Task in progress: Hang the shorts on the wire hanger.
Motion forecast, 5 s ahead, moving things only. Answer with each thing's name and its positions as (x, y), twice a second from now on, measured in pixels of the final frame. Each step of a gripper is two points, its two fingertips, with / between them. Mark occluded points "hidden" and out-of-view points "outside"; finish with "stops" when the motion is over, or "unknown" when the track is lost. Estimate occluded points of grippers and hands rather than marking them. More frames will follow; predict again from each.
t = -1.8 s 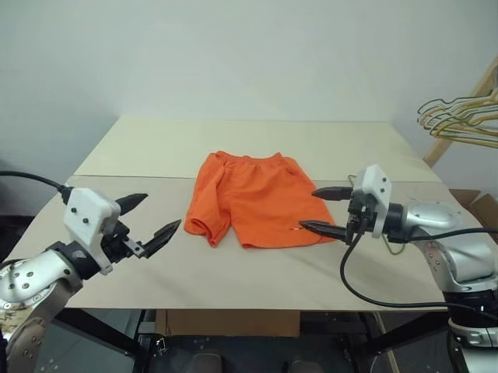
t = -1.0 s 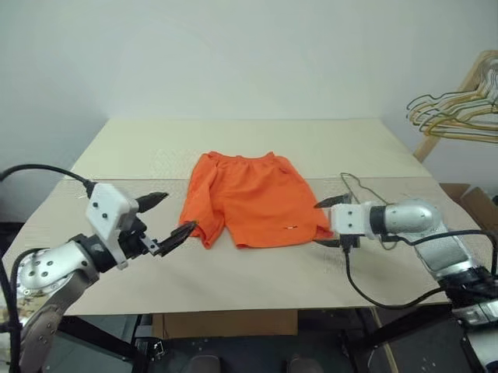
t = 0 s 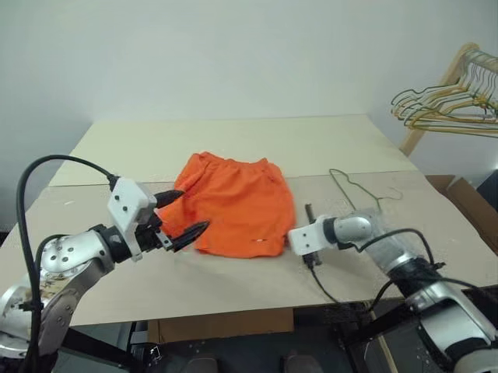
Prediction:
orange shorts: (230, 207) (216, 215) (204, 219) (200, 219) (192, 217) (181, 219) (176, 221) (183, 223) (210, 231) (225, 239) (227, 251)
green wire hanger: (364, 201) (362, 201) (358, 199) (356, 198) (354, 197) (356, 198) (358, 198) (358, 198) (351, 196) (350, 195) (355, 197)
left gripper: (185, 192)/(210, 221) (202, 203)/(223, 233) (234, 244)/(246, 263) (245, 269)/(246, 276) (225, 268)/(223, 271) (187, 263)/(188, 269) (168, 263)/(171, 271) (171, 260)/(171, 268) (176, 254)/(172, 262) (174, 279)/(168, 287) (169, 313)/(162, 332)
right gripper: (289, 235)/(291, 242) (274, 243)/(278, 264) (277, 237)/(281, 269) (282, 228)/(286, 264) (284, 216)/(285, 250) (266, 197)/(269, 223) (250, 201)/(254, 212) (266, 207)/(269, 212) (300, 228)/(302, 234) (314, 253)/(316, 259) (320, 270)/(331, 283)

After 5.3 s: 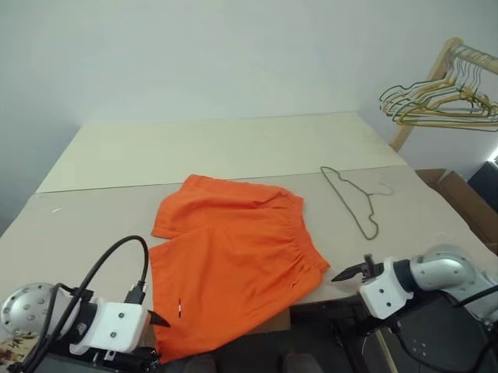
orange shorts: (229, 260) (225, 264) (222, 266) (221, 266) (220, 266) (219, 267) (217, 268) (215, 268) (213, 269) (215, 268) (219, 267)
green wire hanger: (357, 198) (352, 196) (349, 195) (345, 196) (306, 156) (273, 158) (261, 158) (256, 168) (250, 179) (254, 186) (255, 187)
left gripper: (170, 326)/(160, 359) (185, 253)/(188, 291) (204, 192)/(221, 224) (205, 194)/(221, 226) (203, 171)/(221, 200) (205, 171)/(220, 196) (210, 186)/(219, 206) (208, 195)/(214, 208) (207, 205)/(209, 211) (210, 209)/(211, 214) (212, 209)/(213, 214)
right gripper: (331, 281)/(354, 305) (347, 236)/(356, 263) (363, 201)/(362, 222) (363, 212)/(366, 220) (352, 168)/(353, 173) (329, 148)/(331, 152) (325, 143)/(325, 155) (327, 148)/(324, 174) (329, 154)/(323, 192) (312, 175)/(310, 202) (301, 202)/(300, 207)

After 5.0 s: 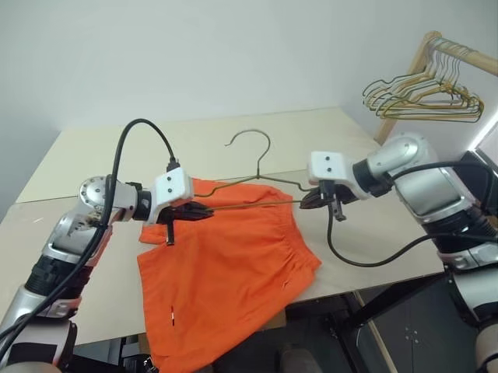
orange shorts: (219, 267) (222, 265) (222, 265) (225, 264) (228, 264) (226, 265) (223, 266) (222, 264) (221, 253) (220, 247) (216, 258)
green wire hanger: (255, 187) (316, 195) (355, 223) (361, 230) (368, 236) (353, 247) (331, 239) (310, 221) (285, 186) (261, 163) (244, 181)
left gripper: (212, 209)/(213, 214) (209, 179)/(219, 210) (227, 186)/(247, 222) (227, 199)/(245, 236) (227, 211)/(242, 251) (226, 214)/(241, 254) (225, 214)/(240, 255) (222, 207)/(237, 247) (205, 167)/(221, 208) (192, 140)/(207, 180) (198, 163)/(199, 201)
right gripper: (301, 202)/(300, 207) (344, 236)/(343, 240) (366, 268)/(365, 271) (376, 277)/(375, 280) (387, 286)/(385, 290) (382, 302)/(381, 306) (356, 288)/(355, 292) (333, 266)/(332, 270) (314, 233)/(312, 237) (298, 208)/(296, 212) (294, 212)/(293, 217)

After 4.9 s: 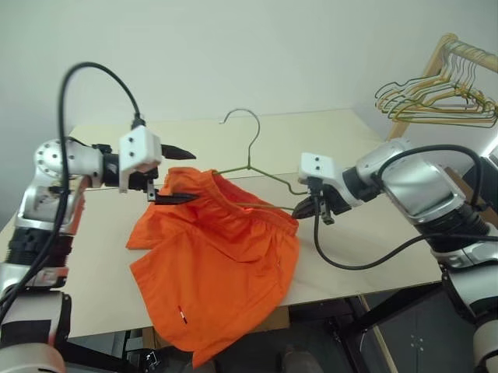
orange shorts: (217, 256) (213, 263) (209, 265) (209, 266) (202, 269) stops
green wire hanger: (244, 180) (245, 186) (242, 187) (247, 194) (245, 211) (247, 211) (252, 204) (260, 197) (255, 190) (254, 195) (254, 190)
left gripper: (196, 158)/(199, 197) (204, 184)/(199, 221) (203, 207)/(205, 212) (205, 204)/(206, 208) (202, 205)/(204, 209) (203, 206)/(205, 210) (204, 205)/(205, 209) (202, 210)/(205, 214) (201, 212)/(204, 217) (204, 199)/(205, 224) (199, 189)/(189, 225)
right gripper: (293, 212)/(292, 217) (298, 214)/(296, 219) (298, 211)/(296, 217) (294, 204)/(293, 229) (300, 198)/(297, 228) (293, 217)/(286, 239) (289, 226)/(288, 231) (303, 214)/(301, 219) (307, 199)/(305, 204) stops

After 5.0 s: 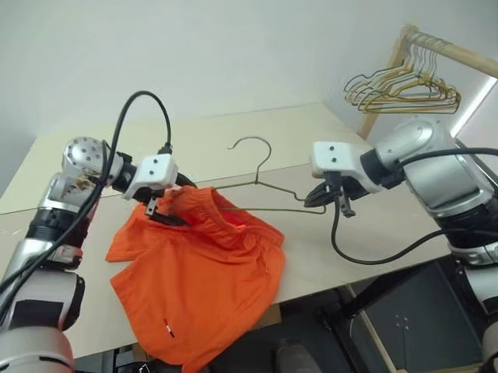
green wire hanger: (254, 190) (251, 196) (248, 201) (239, 202) (237, 201) (240, 198) (239, 194) (241, 191) (243, 188) (241, 180) (240, 173)
left gripper: (199, 189)/(189, 225) (219, 188)/(207, 222) (223, 186)/(215, 219) (221, 181)/(213, 215) (216, 179)/(210, 213) (205, 180)/(197, 217) (205, 188)/(200, 218) (202, 204)/(203, 210) (203, 201)/(204, 205) (201, 201)/(201, 205) (199, 200)/(199, 204)
right gripper: (305, 201)/(303, 206) (304, 207)/(302, 213) (301, 216)/(300, 221) (293, 218)/(291, 223) (290, 219)/(289, 225) (291, 216)/(290, 221) (292, 211)/(291, 216) (295, 206)/(293, 212) (298, 207)/(295, 214) (308, 217)/(297, 229) (296, 231)/(279, 247)

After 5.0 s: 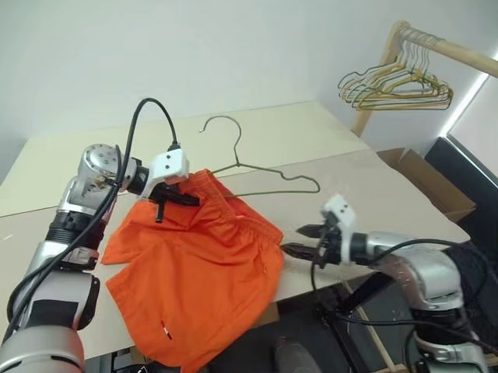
orange shorts: (195, 263) (198, 263) (217, 257) (235, 256) stops
green wire hanger: (240, 173) (237, 172) (237, 174) (233, 187) (230, 183) (230, 187) (237, 190) (237, 201) stops
left gripper: (199, 200)/(199, 204) (196, 200)/(196, 204) (197, 204)/(198, 208) (194, 207)/(195, 211) (192, 209)/(194, 212) (192, 211)/(193, 214) (196, 210)/(198, 213) (190, 215)/(191, 218) (197, 211)/(198, 214) stops
right gripper: (296, 231)/(279, 247) (266, 245)/(264, 248) (292, 226)/(290, 229) (313, 205)/(310, 209) (314, 205)/(311, 208) (314, 207)/(311, 210) (316, 207)/(314, 211) (318, 204)/(316, 207) (305, 201)/(302, 215) (303, 153)/(290, 182) (251, 180)/(244, 197)

